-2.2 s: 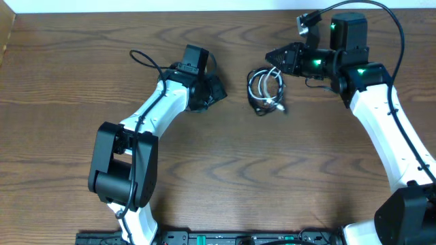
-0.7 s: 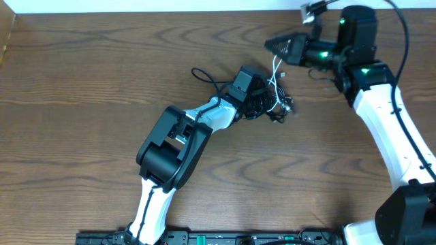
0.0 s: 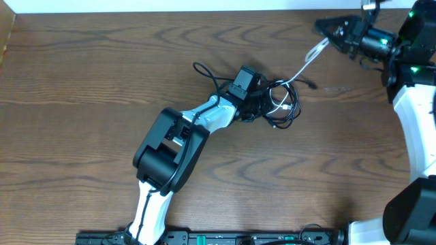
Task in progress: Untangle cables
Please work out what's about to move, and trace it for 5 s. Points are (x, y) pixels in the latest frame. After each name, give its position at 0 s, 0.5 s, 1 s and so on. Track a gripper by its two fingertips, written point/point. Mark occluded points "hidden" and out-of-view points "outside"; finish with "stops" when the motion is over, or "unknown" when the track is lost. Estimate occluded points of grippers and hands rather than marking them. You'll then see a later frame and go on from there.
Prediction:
black cable: (284, 103) (285, 105) (284, 105) (283, 105) (283, 105) (283, 105) (283, 105) (280, 105) (260, 98) (256, 99) (256, 102)
white cable: (298, 77) (300, 87) (306, 103) (311, 115) (309, 116) (309, 116) (309, 116) (306, 116) (276, 116) (269, 117) (270, 120)
robot's left gripper: (270, 107)/(272, 106) (260, 92)/(263, 92) (254, 95)/(258, 95) (241, 93)/(246, 92) (228, 90)/(234, 89) (227, 93)/(232, 91) (226, 93)/(232, 91) (226, 93)/(232, 91) (227, 94)/(236, 91) (227, 87)/(240, 79) (234, 85)/(247, 78)
robot's right gripper: (316, 26)/(316, 26) (326, 53)/(326, 53) (344, 67)/(350, 70) (322, 59)/(337, 64) (273, 87)/(286, 85) (263, 112)/(269, 107) (264, 111)/(269, 106) (265, 108)/(265, 108) (248, 90)/(248, 90) (248, 94)/(248, 94) (249, 95)/(249, 95)

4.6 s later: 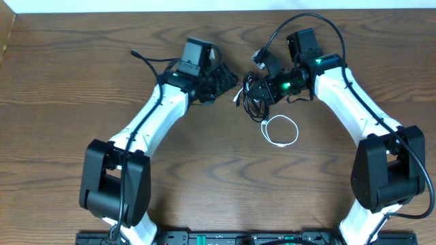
black cable: (255, 99) (256, 102) (257, 108) (258, 111) (251, 107) (244, 104) (237, 102) (231, 101) (230, 103) stops
white cable: (269, 118) (270, 121) (274, 125) (276, 127) (269, 123) (261, 121) (251, 121) (241, 119) (245, 116) (249, 113) (251, 112)
robot's left gripper: (225, 87)/(238, 79) (235, 86)/(248, 79) (244, 89)/(247, 88) (250, 93)/(250, 93) (244, 89)/(244, 88) (243, 84)/(244, 83) (245, 83)/(246, 82) (243, 80)/(243, 79) (219, 101)/(220, 100) (211, 113)/(212, 112) (217, 111)/(217, 110)
robot's right gripper: (248, 94)/(248, 94) (249, 95)/(249, 95) (247, 91)/(247, 91) (253, 87)/(253, 87) (257, 103)/(263, 100) (250, 109)/(259, 101) (239, 107)/(245, 99) (234, 90)/(236, 88) (260, 93)/(260, 93) (245, 94)/(250, 93) (232, 96)/(237, 95)

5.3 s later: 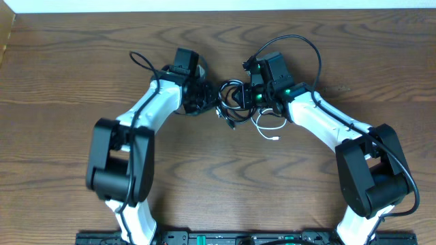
robot's right gripper: (233, 96)/(238, 95) (229, 102)/(233, 101) (230, 111)/(235, 111) (228, 118)/(233, 118) (221, 114)/(230, 111) (224, 112)/(232, 105) (224, 95)/(233, 86) (234, 93)/(246, 93) (231, 92)/(243, 96) (231, 96)/(241, 100) (223, 99)/(232, 102)

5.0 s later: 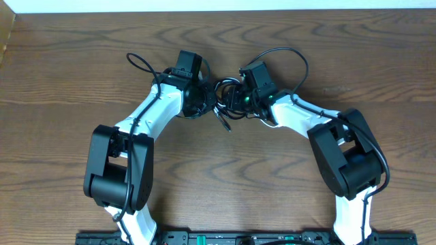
black cable: (230, 101) (232, 101) (233, 102) (233, 104) (233, 104) (234, 104) (238, 101) (243, 100) (249, 101) stops
white cable: (250, 105) (252, 105) (254, 105) (255, 105) (255, 105) (255, 105) (258, 105) (264, 110) (267, 114) (266, 112) (260, 102)
robot's left gripper: (212, 106)/(213, 105) (212, 107)/(213, 106) (212, 107)/(213, 106) (211, 106)/(215, 105) (204, 102)/(218, 95) (210, 109)/(219, 102) (219, 98)/(220, 98) (239, 86)/(240, 86) (248, 86)/(249, 86) (256, 89)/(257, 89) (264, 80)/(265, 79)
robot's right gripper: (223, 99)/(233, 102) (233, 104)/(233, 104) (243, 79)/(243, 79) (245, 84)/(247, 83) (246, 90)/(251, 89) (249, 88)/(254, 87) (249, 89)/(255, 88) (244, 82)/(249, 82) (248, 79)/(255, 80) (249, 75)/(257, 77) (253, 76)/(258, 77)

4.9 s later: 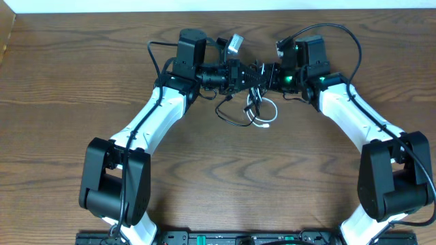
black cable: (247, 99) (253, 97) (262, 93) (266, 91) (254, 99) (236, 85) (224, 85) (225, 87) (235, 80) (245, 72) (240, 71)
white cable: (260, 103) (260, 99) (266, 97) (271, 97) (261, 111) (228, 103) (224, 104) (226, 107) (244, 93) (261, 79) (260, 79)
robot's left gripper: (264, 79)/(265, 79) (255, 87)/(256, 87) (233, 96)/(234, 96) (248, 102)/(249, 102) (248, 90)/(249, 91) (232, 73)/(233, 74) (225, 69)/(226, 69) (228, 70)/(229, 69) (223, 68)/(224, 68) (202, 58)/(203, 58) (168, 54)/(169, 54)
robot's right gripper: (252, 76)/(259, 78) (266, 71)/(266, 71) (300, 65)/(300, 65) (301, 46)/(301, 46) (280, 40)/(306, 43) (254, 60)/(272, 54) (242, 80)/(255, 73) (226, 84)/(241, 76) (256, 82)/(275, 83) (298, 82)/(314, 86) (337, 87)/(352, 93)

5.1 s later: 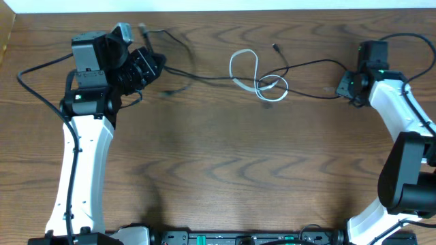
black cable: (238, 71) (235, 88) (236, 91) (241, 104) (253, 104) (258, 107) (258, 108) (259, 109) (261, 109) stops
white cable: (259, 80) (263, 82) (262, 85) (249, 85) (249, 86) (249, 86) (249, 86) (249, 86) (262, 76) (258, 76) (286, 65)
robot's left gripper: (162, 57)/(163, 57) (147, 67)/(148, 66) (126, 76)/(127, 75) (158, 79)/(159, 78) (202, 57)/(204, 57) (181, 100)/(182, 99) (183, 111)/(184, 110) stops
robot's right gripper: (343, 87)/(359, 94) (369, 90)/(384, 98) (376, 89)/(389, 97) (330, 81)/(342, 84) (288, 81)/(300, 80) (252, 82)/(267, 84) (235, 90)/(250, 93) (234, 95)/(234, 95) (247, 62)/(247, 62) (272, 7)/(272, 7) outside

